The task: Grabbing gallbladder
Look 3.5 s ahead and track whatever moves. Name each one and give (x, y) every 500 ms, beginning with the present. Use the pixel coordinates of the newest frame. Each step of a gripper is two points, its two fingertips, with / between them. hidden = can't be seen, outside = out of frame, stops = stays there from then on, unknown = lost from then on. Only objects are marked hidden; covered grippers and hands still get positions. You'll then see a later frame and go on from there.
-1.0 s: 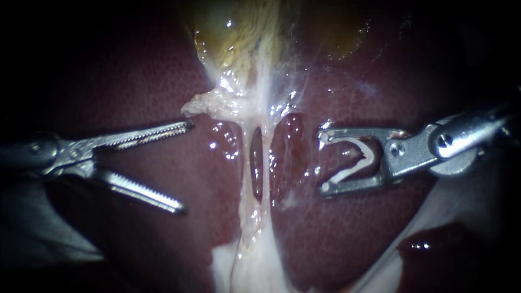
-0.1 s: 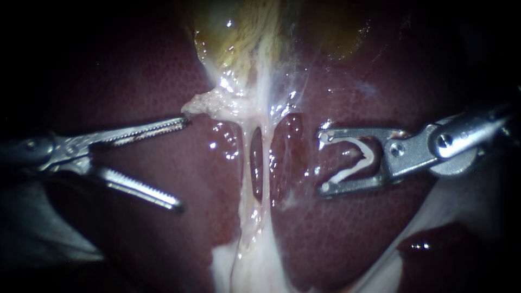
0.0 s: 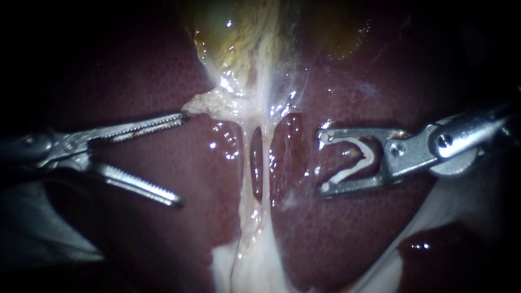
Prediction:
gallbladder with pale neck: (243, 52) (243, 52) (243, 52) (243, 52) (243, 53) (240, 54) (234, 48) (229, 44)
left gripper: (186, 116)/(181, 202) (189, 77)/(188, 156) (209, 82)/(209, 125) (214, 94)/(215, 115) (215, 100)/(215, 108) (204, 104)/(204, 112) (189, 90)/(189, 97) (177, 79)/(177, 86)

